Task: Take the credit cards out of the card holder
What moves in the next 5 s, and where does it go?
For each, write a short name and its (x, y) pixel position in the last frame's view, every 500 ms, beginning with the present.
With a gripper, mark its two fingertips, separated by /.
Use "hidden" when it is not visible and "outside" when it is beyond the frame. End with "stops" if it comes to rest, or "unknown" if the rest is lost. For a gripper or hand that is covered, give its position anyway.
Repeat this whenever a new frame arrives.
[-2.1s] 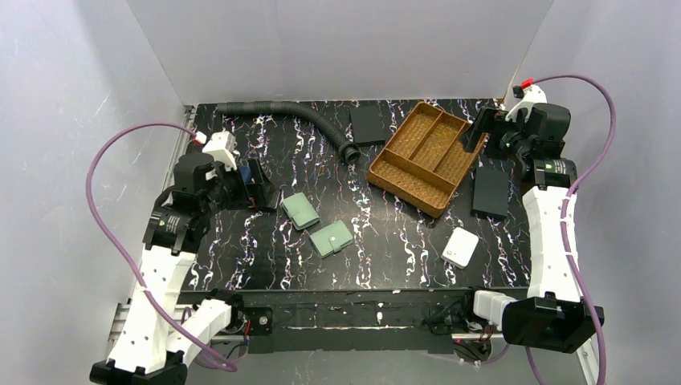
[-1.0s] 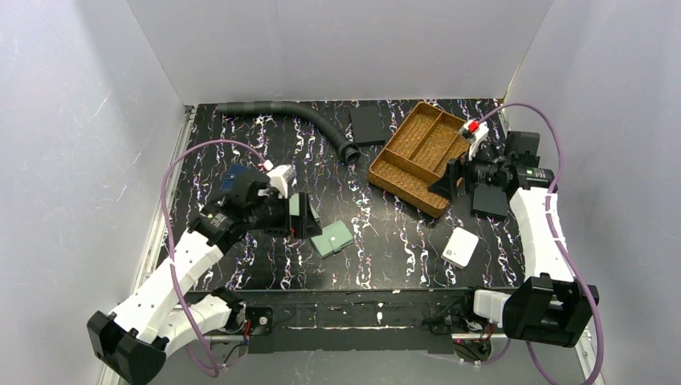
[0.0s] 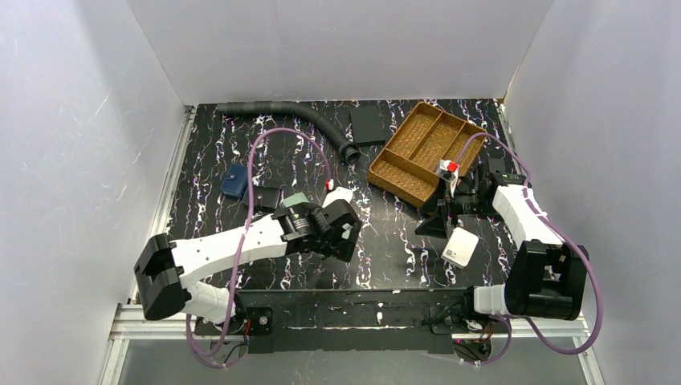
green snap card holder: (331, 238) (331, 238) (331, 238) (331, 238) (331, 238) (331, 238) (331, 238) (332, 239) (338, 241) (347, 235) (358, 240)
left gripper: (348, 262)/(360, 233) (343, 256)/(358, 225) (322, 231)/(335, 213) (318, 229)/(328, 214) (325, 241)/(331, 211) (325, 241)/(332, 213) (325, 241)/(333, 215) (323, 241)/(330, 221) (319, 238)/(323, 233) (329, 237)/(333, 232) (338, 244)/(344, 238)
right gripper: (441, 237)/(415, 231) (441, 239)/(417, 233) (442, 241)/(417, 235) (443, 242)/(417, 235) (443, 242)/(417, 236) (443, 242)/(417, 236) (443, 242)/(417, 236) (443, 242)/(417, 236) (438, 243)/(415, 235) (405, 248)/(399, 228) (379, 240)/(375, 218)

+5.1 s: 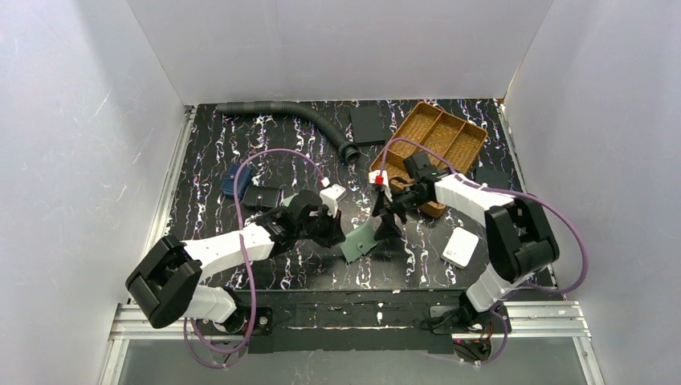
green snap card holder: (360, 240) (358, 245) (360, 246) (369, 249) (373, 254) (372, 255) (372, 255) (372, 254) stops
left gripper: (339, 245)/(345, 239) (339, 246)/(344, 240) (335, 248)/(346, 239) (337, 255)/(358, 242) (349, 255)/(369, 249) (354, 253)/(374, 248) (357, 256)/(372, 251) (361, 255)/(370, 251) (362, 252)/(367, 249) (362, 250)/(366, 247) (365, 248)/(370, 244)
right gripper: (376, 239)/(372, 217) (370, 242)/(368, 227) (370, 244)/(370, 236) (379, 246)/(377, 240) (383, 250)/(380, 245) (384, 251)/(380, 246) (383, 251)/(379, 245) (383, 250)/(379, 244) (391, 238)/(384, 223) (396, 230)/(387, 206) (388, 240)/(382, 225)

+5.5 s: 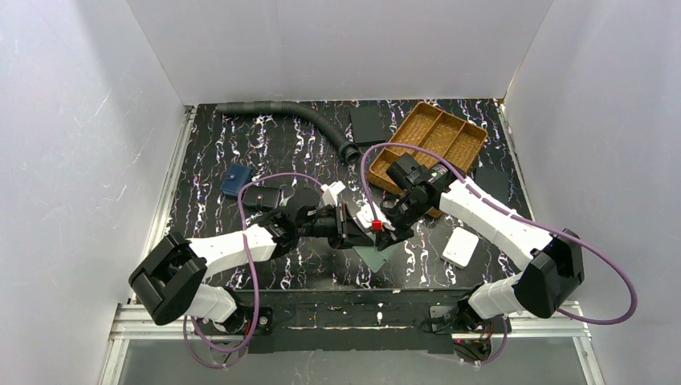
green snap card holder: (376, 249) (368, 239) (363, 236) (356, 239) (351, 237) (346, 237) (346, 237) hidden hidden hidden hidden
left gripper: (368, 246)/(373, 242) (361, 237)/(367, 232) (356, 239)/(361, 232) (353, 255)/(356, 236) (346, 252)/(349, 233) (332, 244)/(342, 231) (350, 264)/(362, 240) (354, 264)/(366, 248) (352, 263)/(364, 249) (349, 257)/(360, 245) (348, 257)/(359, 246)
right gripper: (381, 249)/(377, 242) (385, 256)/(381, 248) (396, 262)/(390, 247) (399, 257)/(397, 229) (399, 257)/(398, 229) (398, 257)/(398, 228) (400, 254)/(401, 226) stops

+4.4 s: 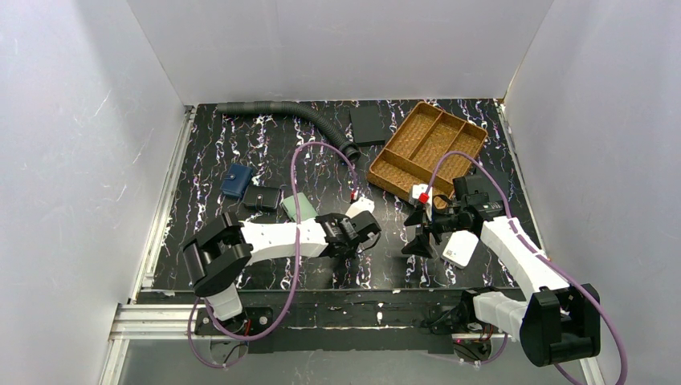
left gripper: (349, 257)/(361, 245) (348, 257)/(359, 246) (350, 255)/(360, 247) (349, 253)/(359, 245) (349, 251)/(358, 243) (348, 249)/(357, 241) (347, 246)/(356, 239) (346, 244)/(355, 237) (345, 242)/(354, 235) stops
right gripper: (402, 252)/(404, 223) (402, 252)/(404, 223) (402, 252)/(404, 223) (397, 249)/(399, 223) (392, 246)/(393, 223) (387, 242)/(387, 223) (382, 239)/(381, 222) (376, 235)/(374, 222) (371, 232)/(368, 222) (366, 229)/(362, 221) (361, 225)/(356, 221)

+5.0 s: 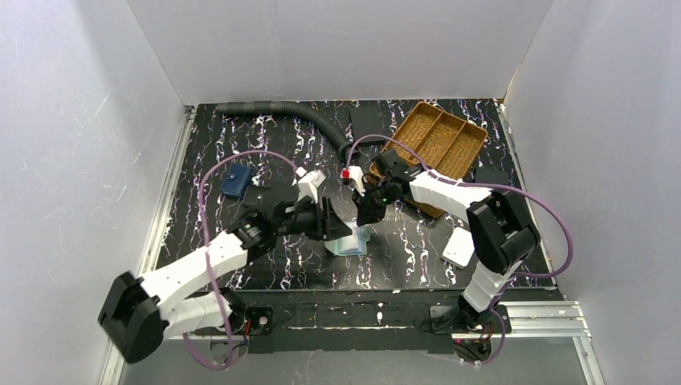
left gripper: (344, 237)/(352, 231) (343, 238)/(351, 231) (341, 238)/(349, 232) (340, 238)/(348, 233) (339, 239)/(346, 233) (338, 239)/(345, 234) (337, 239)/(344, 234) (336, 240)/(342, 235) stops

